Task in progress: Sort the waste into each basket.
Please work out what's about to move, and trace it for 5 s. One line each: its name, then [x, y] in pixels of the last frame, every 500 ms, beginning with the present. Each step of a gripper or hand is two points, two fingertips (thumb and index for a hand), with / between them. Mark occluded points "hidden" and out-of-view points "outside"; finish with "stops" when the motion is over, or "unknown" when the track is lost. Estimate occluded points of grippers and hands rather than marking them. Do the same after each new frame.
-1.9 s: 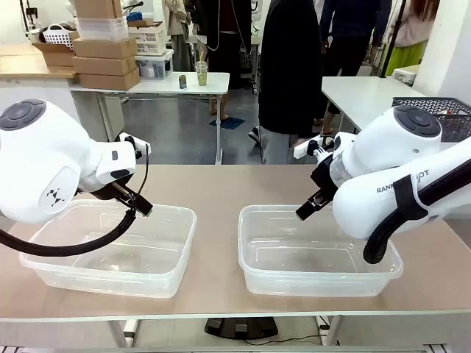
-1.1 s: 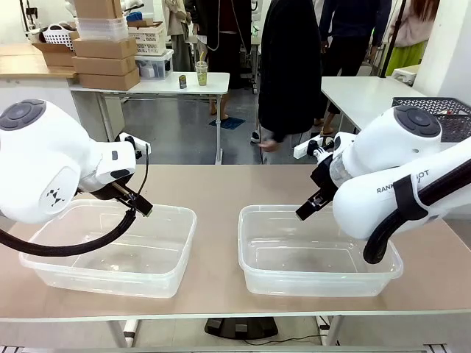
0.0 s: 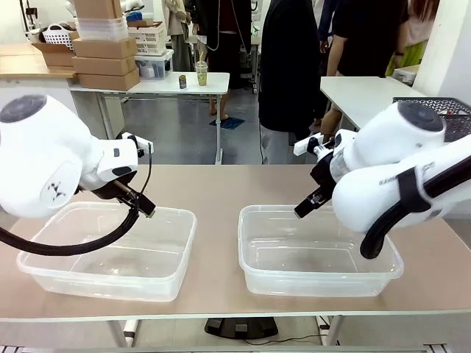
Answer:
dark perforated basket: [434, 120] [434, 120] [432, 120] [422, 119] [398, 141] [373, 178] stops
crushed red can: [450, 116] hidden hidden hidden [405, 138] [370, 176] [369, 179] hidden hidden [360, 163] [361, 165]
crushed black and silver can: hidden hidden hidden hidden [368, 126] [346, 153] hidden hidden hidden hidden hidden
crumpled clear plastic bottle: hidden hidden hidden hidden hidden [365, 163] [367, 165] hidden hidden [374, 171] hidden
human hand on the left: [300, 149]/[295, 153] [301, 152]/[293, 157] [295, 150]/[289, 156] [249, 152]/[245, 158] [221, 156]/[218, 161] [233, 159]/[230, 165] outside [383, 171]/[378, 184] [374, 162]/[371, 178] [360, 148]/[360, 167] outside
human hand on the right: outside outside outside outside [383, 117]/[393, 114] [380, 149]/[392, 145] [384, 147]/[393, 144] [383, 153]/[391, 160] [376, 155]/[383, 169] [366, 150]/[372, 162] [368, 154]/[374, 161]
robot's left gripper: [151, 215]/[127, 200] [108, 156]/[75, 142] [129, 166]/[101, 158] [5, 96]/[21, 131] outside/[13, 132] outside/[11, 133] [11, 188]/outside [37, 203]/[14, 202] [65, 184]/[34, 185] [59, 236]/[23, 232] [65, 231]/[30, 226]
robot's right gripper: [321, 200]/[297, 215] [397, 115]/[364, 126] [366, 136]/[339, 139] [443, 140]/[448, 103] [451, 147]/[455, 107] [453, 148]/[458, 109] [317, 179]/[289, 156] [268, 210]/[232, 201] [204, 252]/[155, 248] [189, 264]/[140, 267] [197, 256]/[151, 251]

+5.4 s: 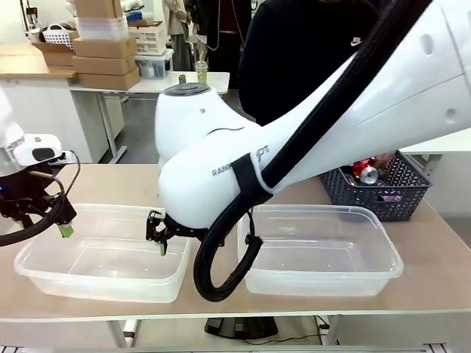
clear plastic tub: [108, 252] [108, 252] [108, 252] [107, 235] [106, 219] [128, 209] [186, 208] [235, 209] [240, 214] stops
crushed red can: [364, 168] [369, 176] [368, 174] [369, 174] [369, 174] [367, 172] [359, 169] [353, 166] hidden hidden hidden
crushed red can: [377, 165] [378, 175] [386, 163] hidden hidden hidden hidden [383, 172] hidden hidden hidden
human hand on the left: outside outside outside outside outside [371, 146]/[375, 165] [367, 148]/[370, 165] [364, 150]/[365, 165] outside outside outside
human hand on the right: [375, 160]/[383, 163] [389, 163]/[398, 165] outside outside outside [372, 151]/[383, 164] [375, 151]/[389, 160] [378, 151]/[393, 157] outside outside outside
robot's left gripper: [68, 236]/[34, 231] [63, 242]/[39, 237] [53, 240]/[47, 239] [50, 239]/[48, 238] [41, 214]/[38, 214] [40, 208]/[37, 208] [74, 203]/[72, 203] [155, 204]/[152, 204] [160, 207]/[158, 207] stops
robot's right gripper: [205, 259]/[164, 254] [193, 258]/[185, 258] [190, 250]/[182, 250] [188, 250]/[186, 250] [201, 214]/[198, 214] [203, 209]/[200, 209] [243, 191]/[240, 191] [317, 195]/[314, 195] [317, 206]/[315, 206] stops

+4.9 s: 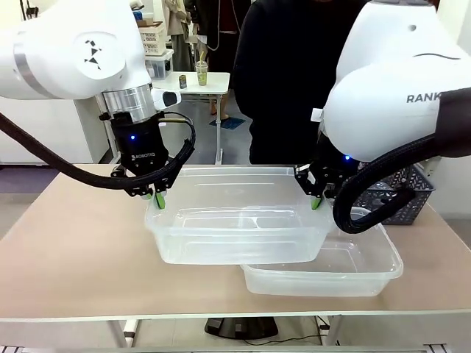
clear plastic tub: [240, 215] [240, 215] [240, 215] [240, 215] [240, 215] [240, 215] [240, 215] [240, 215] [240, 215] [239, 207] [238, 197]
crushed red can: hidden hidden hidden [269, 216] [269, 215] [268, 215] [267, 214] [267, 214] [267, 218] [265, 210] [262, 200]
crushed red can: hidden hidden hidden [306, 107] [278, 143] [249, 178] [226, 207] [226, 207] [227, 207] [228, 199] [229, 190]
crushed black and silver can: hidden hidden hidden hidden hidden hidden hidden [257, 147] [262, 197] [273, 206] [284, 202]
human hand on the left: outside outside outside [298, 107]/[302, 119] [303, 117]/[306, 129] [309, 127]/[310, 140] [317, 120]/[319, 136] [270, 126]/[258, 159] [255, 134]/[240, 154] [235, 129]/[227, 149] [212, 123]/[211, 146]

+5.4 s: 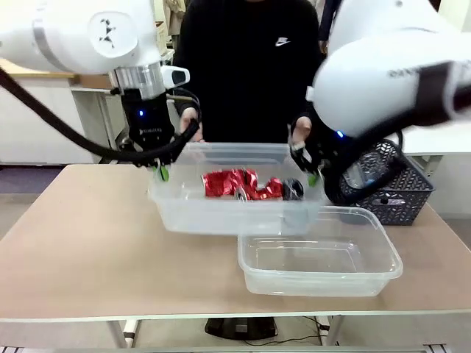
clear plastic tub: [238, 189] [232, 157] [233, 157] [233, 157] [236, 154] [238, 154] [238, 155] [239, 155] [241, 153] [240, 142] [210, 133]
crushed red can: [260, 191] [252, 155] [252, 156] [252, 156] [255, 153] [256, 154] [256, 155] [257, 155] [259, 154] [259, 145] [226, 138]
crushed red can: [230, 182] [224, 152] [224, 152] [224, 152] [228, 150] [230, 150] [230, 150] [231, 150] [234, 149] [236, 139] [213, 129]
crushed black and silver can: [293, 199] [280, 166] [281, 168] [281, 168] [283, 165] [284, 165] [284, 166] [284, 166] [285, 164] [281, 154] [236, 151]
human hand on the left: [194, 118]/[199, 144] [188, 126]/[193, 153] [188, 126]/[193, 154] [188, 126]/[193, 154] [191, 124]/[198, 152] [193, 123]/[200, 152] [193, 123]/[201, 151] [195, 121]/[202, 150] [198, 119]/[204, 147] [201, 111]/[204, 137] [173, 105]/[170, 123]
human hand on the right: [300, 126]/[294, 146] [291, 124]/[287, 149] [293, 125]/[288, 151] [293, 125]/[288, 151] [295, 122]/[289, 149] [293, 121]/[289, 149] [292, 121]/[288, 149] [292, 121]/[290, 148] [294, 120]/[292, 147] [294, 113]/[292, 142] [270, 109]/[267, 149]
robot's left gripper: [166, 183]/[164, 183] [170, 154]/[168, 154] [170, 151]/[168, 151] [170, 152]/[168, 152] [179, 148]/[165, 149] [187, 141]/[155, 143] [191, 139]/[154, 142] [191, 140]/[155, 142] [212, 96]/[176, 113] [121, 50]/[114, 101] [97, 80]/[94, 128]
robot's right gripper: [314, 187]/[311, 187] [297, 148]/[295, 148] [299, 151]/[297, 151] [299, 151]/[297, 151] [323, 143]/[297, 140] [335, 144]/[304, 136] [341, 147]/[304, 138] [341, 146]/[304, 137] [356, 134]/[321, 108] [460, 125]/[450, 71] [459, 127]/[454, 73]

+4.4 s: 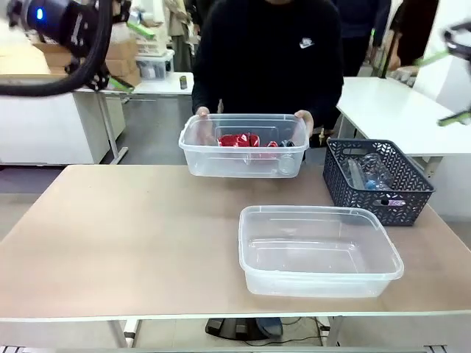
clear plastic tub: [244, 146] [224, 129] [148, 157] [93, 182] stops
clear plastic tub: [317, 250] [317, 250] [317, 250] [317, 250] [317, 250] [317, 250] [317, 250] [317, 250] [315, 250] [313, 247] [316, 213]
crushed red can: [264, 148] [240, 136] [166, 156] [120, 179] stops
crushed red can: [238, 142] [225, 126] [151, 158] [97, 190] [104, 188] stops
crushed black and silver can: [287, 157] [258, 146] [152, 181] [90, 212] stops
human hand on the left: [205, 114]/[210, 141] [182, 101]/[179, 120] [145, 127]/[136, 143] [127, 149]/[115, 163] outside [300, 114]/[303, 122] [351, 136]/[346, 157] [364, 158]/[366, 180] [368, 145]/[371, 164] [374, 140]/[365, 163] [368, 145]/[359, 162]
human hand on the right: [297, 115]/[296, 141] [282, 107]/[277, 144] [255, 119]/[252, 151] [278, 124]/[271, 135] [299, 116]/[294, 124] [341, 136]/[349, 138] [364, 172]/[379, 175] [368, 166]/[379, 171] [370, 163]/[380, 169] [375, 158]/[384, 166] [368, 147]/[386, 162]
robot's left gripper: [143, 41]/[129, 90] [95, 84]/[91, 131] [133, 97]/[122, 142] [294, 226]/[255, 252] [286, 230]/[247, 250] [258, 242]/[218, 244] [261, 251]/[222, 254] [247, 258]/[241, 259] [248, 257]/[240, 258] [242, 253]/[239, 253] [231, 220]/[228, 220]
robot's right gripper: [444, 123]/[426, 69] [464, 128]/[461, 76] [455, 150]/[437, 99] [447, 248]/[408, 212] [436, 237]/[396, 203] [392, 247]/[352, 230] [404, 239]/[363, 230] [385, 248]/[370, 245] [383, 252]/[375, 251] [380, 250]/[378, 249] [392, 212]/[389, 212]

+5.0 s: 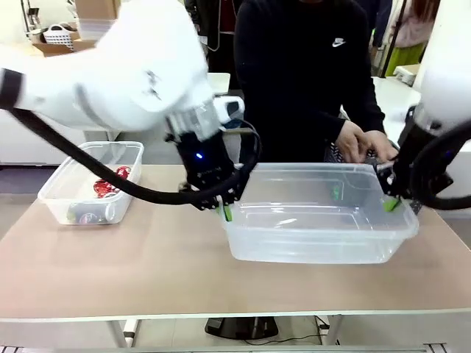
clear plastic tub: [316, 213] [317, 218] [250, 189] [231, 189] [224, 196] stops
clear bottle with dark neck ring: hidden hidden [361, 173] [357, 170] [353, 166] [301, 133] [249, 99] [234, 146] [223, 184] [223, 191] [223, 196]
crumpled clear plastic bottle: hidden hidden [378, 168] [377, 169] [375, 171] [372, 167] [368, 163] [356, 149] [334, 139] [272, 150] [223, 160]
human hand on the left: [368, 145]/[359, 162] [352, 153]/[351, 168] [364, 162]/[361, 176] [365, 155]/[361, 169] [364, 144]/[358, 157] [310, 113]/[299, 138] [256, 82]/[240, 118] [260, 96]/[251, 123] [259, 111]/[252, 129] [234, 131]/[216, 141] [214, 148]/[188, 151]
human hand on the right: [368, 147]/[386, 162] [363, 166]/[383, 168] [369, 166]/[389, 163] [374, 164]/[392, 170] [378, 162]/[394, 180] [365, 160]/[388, 176] [351, 158]/[382, 173] [348, 142]/[372, 158] [348, 134]/[367, 151] [356, 162]/[382, 171] [363, 185]/[394, 188]
robot's left gripper: [231, 220]/[228, 220] [231, 228]/[229, 228] [172, 187]/[169, 187] [137, 192]/[134, 193] [147, 204]/[144, 204] stops
robot's right gripper: [392, 212]/[389, 212] [389, 215]/[386, 214] [330, 193]/[328, 193] [296, 183]/[293, 183] [304, 190]/[301, 191] stops

